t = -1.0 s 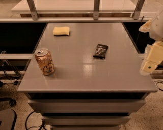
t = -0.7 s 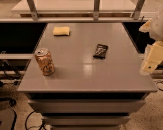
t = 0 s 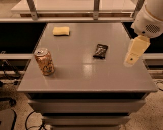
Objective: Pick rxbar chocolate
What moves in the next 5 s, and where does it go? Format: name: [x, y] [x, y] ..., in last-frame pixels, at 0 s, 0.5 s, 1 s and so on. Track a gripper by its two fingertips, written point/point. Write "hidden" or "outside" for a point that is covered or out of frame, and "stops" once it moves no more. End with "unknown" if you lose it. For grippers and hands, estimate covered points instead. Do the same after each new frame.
robot gripper: [128, 65]/[132, 27] [112, 59]/[125, 30] [102, 57]/[121, 34] [95, 56]/[120, 39] [90, 55]/[118, 43] [88, 55]/[116, 45] [86, 55]/[115, 47] [86, 56]/[113, 48] [86, 57]/[112, 50] [91, 55]/[110, 50] [95, 54]/[107, 50]

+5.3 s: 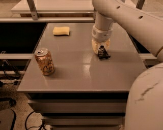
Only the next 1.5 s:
black rxbar chocolate bar: [103, 52] [102, 50] [102, 48] [101, 46]
robot gripper: [98, 53]/[106, 50] [97, 51]/[105, 48] [97, 48]/[104, 45] [96, 46]/[103, 43]

